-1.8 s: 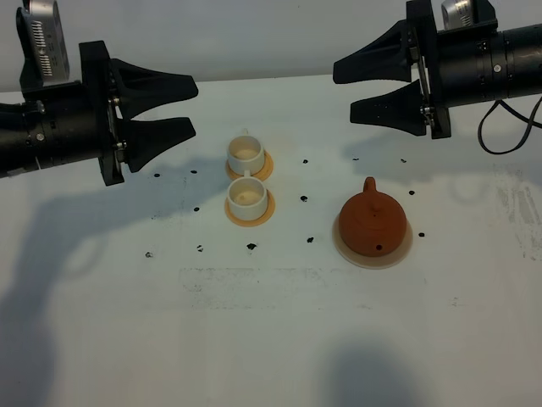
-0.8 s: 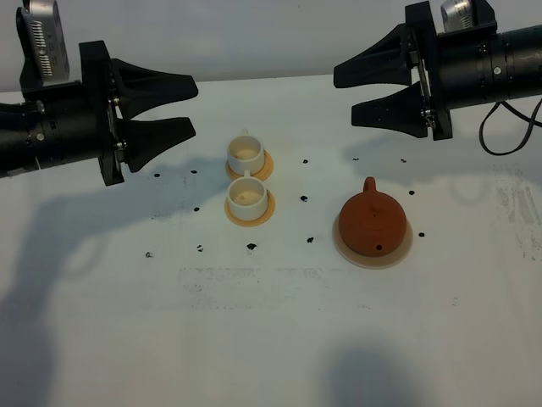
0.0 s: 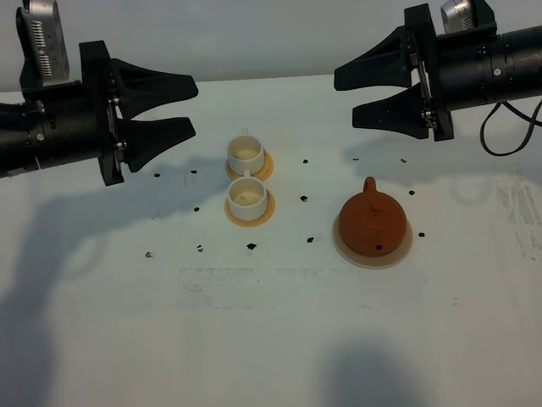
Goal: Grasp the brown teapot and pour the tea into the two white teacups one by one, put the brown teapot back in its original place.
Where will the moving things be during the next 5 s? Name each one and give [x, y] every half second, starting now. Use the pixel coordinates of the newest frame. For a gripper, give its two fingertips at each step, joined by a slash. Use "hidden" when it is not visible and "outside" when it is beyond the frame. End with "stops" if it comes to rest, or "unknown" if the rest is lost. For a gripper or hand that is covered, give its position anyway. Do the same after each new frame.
left gripper: [196, 86]/[194, 128] [196, 86]/[194, 128] [198, 91]/[192, 121] [173, 67]/[167, 76] [93, 92]/[63, 123] outside outside outside outside outside outside
right gripper: [335, 81]/[353, 118] [335, 80]/[353, 117] [340, 94]/[362, 126] [354, 101]/[383, 117] [360, 90]/[393, 105] [343, 91]/[377, 103] [304, 122]/[337, 128] [290, 146]/[323, 149] [309, 150]/[326, 152] [329, 147]/[333, 149] [336, 142]/[341, 143]

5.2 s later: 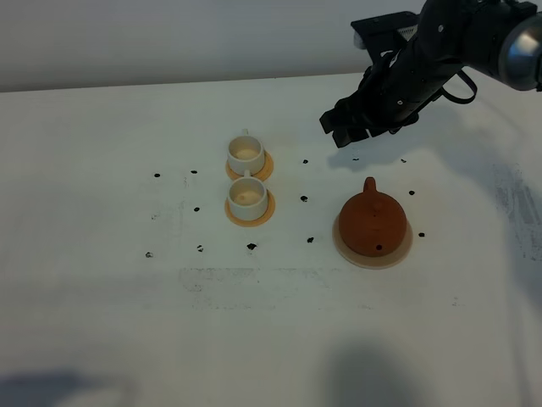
right gripper: [337, 143]/[341, 144] [360, 163]/[364, 164] [362, 171]/[367, 171] [356, 180]/[361, 181] [357, 184]/[362, 185] [363, 185]/[368, 185] [371, 183]/[375, 183] [383, 184]/[387, 185] [389, 186]/[393, 187] [396, 191]/[400, 192] [401, 196]/[405, 197]

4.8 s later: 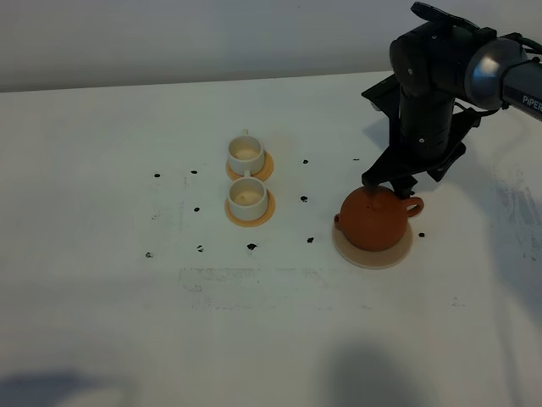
right gripper: [401, 195]/[405, 196] [402, 197]/[406, 198] [401, 140]/[406, 141] [410, 154]/[414, 155] [419, 168]/[423, 169] [423, 180]/[427, 182] [410, 188]/[414, 190] [409, 196]/[413, 197] [413, 205]/[417, 206] [417, 215]/[421, 216] [420, 225]/[424, 226]

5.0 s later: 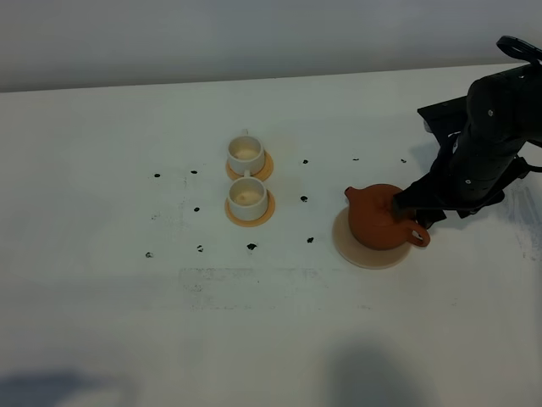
right gripper: [420, 224]/[424, 226] [414, 232]/[418, 233] [407, 240]/[412, 241] [406, 244]/[410, 245] [410, 234]/[415, 235] [418, 195]/[427, 195] [408, 196]/[430, 195] [403, 192]/[424, 193] [389, 194]/[409, 197] [385, 225]/[404, 225] [383, 242]/[402, 243]

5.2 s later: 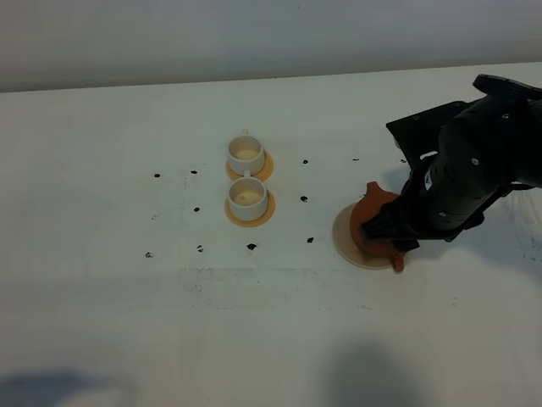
brown teapot: [384, 225] [384, 225] [384, 225] [384, 225] [384, 225] [385, 225] [385, 225] [387, 226] [387, 226] [368, 206] [348, 186]
right gripper: [383, 247]/[401, 248] [374, 247]/[393, 248] [373, 253]/[391, 257] [377, 250]/[395, 253] [377, 251]/[395, 254] [380, 247]/[395, 249] [389, 250]/[398, 249] [396, 253]/[403, 250] [396, 253]/[403, 250] [380, 234]/[387, 231] [365, 215]/[371, 212]

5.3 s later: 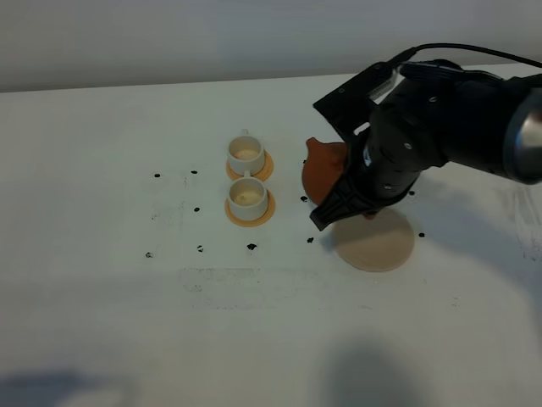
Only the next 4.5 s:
brown teapot: [337, 176] [320, 182] [303, 188] [301, 189] [298, 191] [296, 191] [292, 189] [290, 187] [289, 185] [287, 183]
right gripper: [356, 204]/[362, 201] [342, 208]/[348, 203] [328, 211]/[334, 206] [326, 210]/[332, 205] [325, 209]/[331, 204] [323, 208]/[329, 202] [321, 203]/[326, 197] [319, 198]/[324, 192] [319, 192]/[323, 187] [318, 188]/[321, 182]

